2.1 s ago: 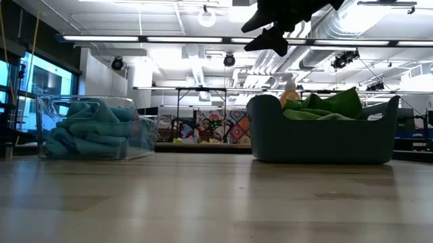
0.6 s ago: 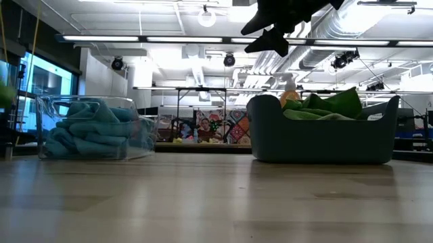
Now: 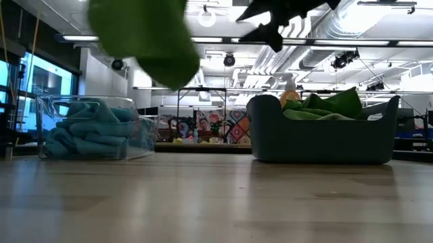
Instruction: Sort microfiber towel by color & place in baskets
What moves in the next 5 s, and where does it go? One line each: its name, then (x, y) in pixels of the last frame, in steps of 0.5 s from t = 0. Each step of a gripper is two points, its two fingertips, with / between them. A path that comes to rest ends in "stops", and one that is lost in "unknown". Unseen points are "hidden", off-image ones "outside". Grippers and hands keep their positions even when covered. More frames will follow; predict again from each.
green microfiber towel: (145, 32) (158, 49) (191, 49) (183, 56) (187, 57) (188, 55) (212, 52) (266, 54) (309, 58) (308, 71) (307, 83)
robot's left gripper: outside outside outside outside outside outside outside (136, 9)/outside (138, 12)/(138, 3) stops
robot's right gripper: (238, 24)/(241, 42) outside outside outside outside/(182, 3) outside outside (279, 5)/(279, 5) (297, 21)/(297, 21) (309, 74)/(309, 74) (277, 107)/(277, 107)

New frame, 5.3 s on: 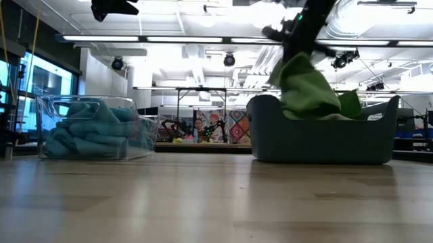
green microfiber towel: (306, 91) (312, 97) (317, 103) (322, 112) (325, 120) (326, 121) (324, 113) (323, 106) stops
robot's left gripper: (138, 13)/(137, 3) (138, 13)/(137, 3) (138, 13)/(138, 3) (138, 13)/(138, 3) (139, 14)/(138, 4) (139, 14)/(138, 4) (138, 14)/(138, 4) (138, 13)/(138, 2) (138, 13)/(138, 2) (138, 13)/(138, 2) outside
robot's right gripper: (281, 78)/(281, 78) (297, 59)/(297, 59) (316, 108)/(316, 108) (310, 125)/(310, 125) (311, 145)/(311, 145) (303, 144)/(318, 146) (299, 129)/(316, 132) (302, 85)/(317, 91) (291, 34)/(303, 43) outside outside

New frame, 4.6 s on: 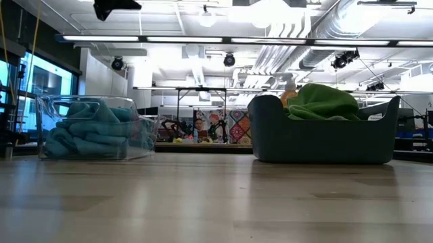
blue microfiber towel: hidden hidden hidden hidden hidden hidden hidden hidden (9, 64) (162, 12) (161, 4)
robot's left gripper: (140, 10)/outside outside outside outside outside outside outside outside outside outside outside

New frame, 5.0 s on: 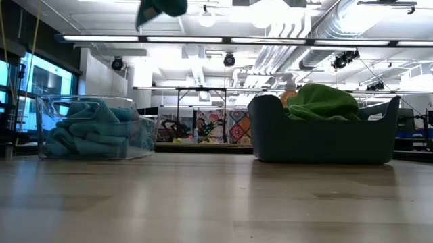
blue microfiber towel: (161, 4) (162, 5) (141, 9) (150, 31) (159, 53) (168, 74) (151, 78) (133, 81) (123, 90) (113, 95) (106, 93)
robot's left gripper: outside outside outside (121, 20)/(121, 20) (115, 69)/(115, 69) (162, 49)/(162, 49) (146, 33)/(146, 33) (129, 47)/(129, 47) (106, 73)/(106, 73) (84, 75)/(84, 75) (99, 63)/(99, 63)

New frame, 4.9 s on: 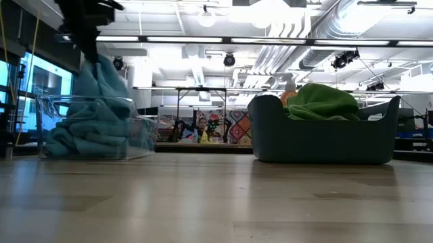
blue microfiber towel: (103, 91) (116, 99) (118, 104) (113, 114) (114, 122) (114, 120) (107, 114) stops
robot's left gripper: (92, 62)/(92, 62) (123, 76)/(123, 76) (121, 110)/(121, 110) (109, 116)/(109, 116) (107, 147)/(107, 147) (117, 137)/(114, 137) (106, 118)/(104, 116) (108, 103)/(107, 99) (129, 72)/(129, 65) outside outside

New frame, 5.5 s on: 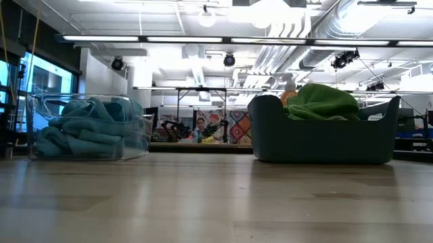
robot's left gripper: outside outside (111, 20)/(111, 20) (109, 27)/(109, 27) (111, 54)/(111, 54) stops
robot's right gripper: outside outside outside outside outside outside outside outside outside (348, 3)/(348, 3) (348, 11)/(348, 11)

